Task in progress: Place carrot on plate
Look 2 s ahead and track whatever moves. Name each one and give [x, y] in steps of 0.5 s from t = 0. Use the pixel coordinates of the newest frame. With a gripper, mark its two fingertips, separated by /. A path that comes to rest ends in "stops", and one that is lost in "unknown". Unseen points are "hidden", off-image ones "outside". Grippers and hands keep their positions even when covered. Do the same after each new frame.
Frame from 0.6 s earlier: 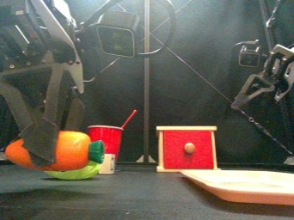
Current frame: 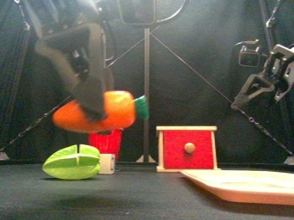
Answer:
orange toy carrot: [100, 112] [177, 75] [191, 96] [205, 117] [213, 129]
left gripper: [97, 121]/[105, 134] [192, 71]/[179, 97] [206, 85]/[189, 113] [219, 98]/[199, 130] [226, 107]/[205, 139]
right gripper: [232, 107]/[236, 109] [231, 98]/[234, 101] stops

